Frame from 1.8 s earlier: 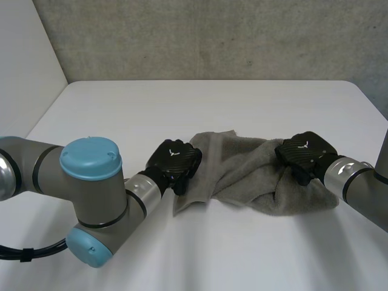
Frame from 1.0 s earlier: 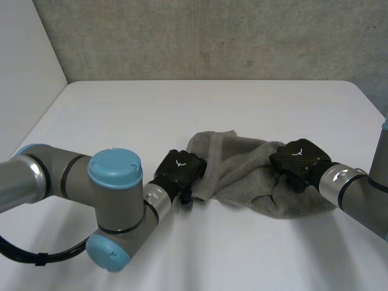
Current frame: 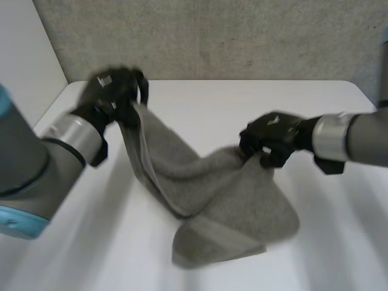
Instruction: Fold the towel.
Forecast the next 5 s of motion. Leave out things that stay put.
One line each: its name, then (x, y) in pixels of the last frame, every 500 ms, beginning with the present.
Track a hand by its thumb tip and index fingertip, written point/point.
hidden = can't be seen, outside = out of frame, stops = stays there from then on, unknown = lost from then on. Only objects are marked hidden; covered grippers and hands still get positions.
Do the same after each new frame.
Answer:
gray towel: (213, 191) (208, 165) (202, 140) (202, 140) (202, 139) (190, 140) (178, 135) (185, 120) (196, 125) (195, 147) (196, 147)
left robot hand: (135, 125)/(144, 105) (128, 129)/(136, 112) (121, 132)/(128, 118) (122, 133)/(129, 118) (123, 134)/(129, 119) (94, 92)/(102, 75) (72, 48)/(81, 29) (85, 66)/(92, 50) (91, 115)/(99, 101) (98, 138)/(105, 124) (100, 136)/(107, 122)
right robot hand: (267, 164)/(246, 153) (261, 174)/(237, 146) (253, 185)/(225, 141) (233, 186)/(210, 152) (223, 174)/(205, 153) (273, 130)/(258, 111) (316, 75)/(303, 53) (298, 74)/(285, 55) (299, 127)/(283, 110) (302, 171)/(286, 145) (293, 194)/(274, 164)

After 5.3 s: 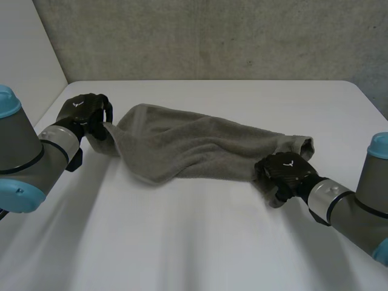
gray towel: (196, 147) (196, 147) (196, 147) (194, 147) (193, 150) (199, 163) (199, 148) (196, 122) (200, 137) (207, 175) (205, 173)
left robot hand: (102, 138)/(109, 123) (103, 140)/(110, 126) (104, 141)/(110, 126) (103, 140)/(110, 125) (99, 137)/(106, 123) (93, 134)/(101, 121) (93, 119)/(100, 105) (93, 123)/(100, 109) (50, 113)/(62, 93) (85, 155)/(95, 140) (97, 146)/(105, 124)
right robot hand: (280, 198)/(259, 174) (278, 196)/(258, 174) (277, 193)/(258, 173) (278, 179)/(261, 159) (294, 154)/(277, 134) (318, 137)/(302, 124) (312, 116)/(298, 101) (296, 132)/(279, 115) (366, 107)/(343, 90) (344, 148)/(325, 137) (319, 145)/(304, 127)

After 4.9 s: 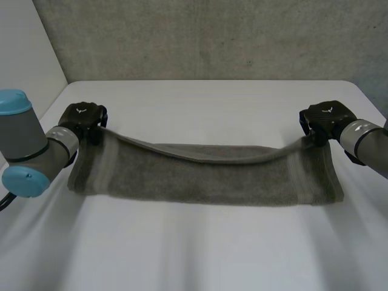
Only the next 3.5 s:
gray towel: (206, 173) (205, 173) (205, 173) (217, 172) (226, 176) (220, 180) (216, 181) (199, 180)
left robot hand: (95, 142)/(103, 128) (102, 160)/(115, 110) (111, 170)/(122, 113) (111, 170)/(122, 112) (116, 149)/(122, 87) (127, 142)/(132, 77) (139, 151)/(147, 87) (138, 149)/(145, 84)
right robot hand: (319, 143)/(306, 132) (316, 154)/(298, 109) (327, 206)/(303, 156) (352, 187)/(335, 161) (289, 151)/(267, 124) (242, 158)/(212, 120) (269, 195)/(243, 162) (231, 195)/(204, 164)

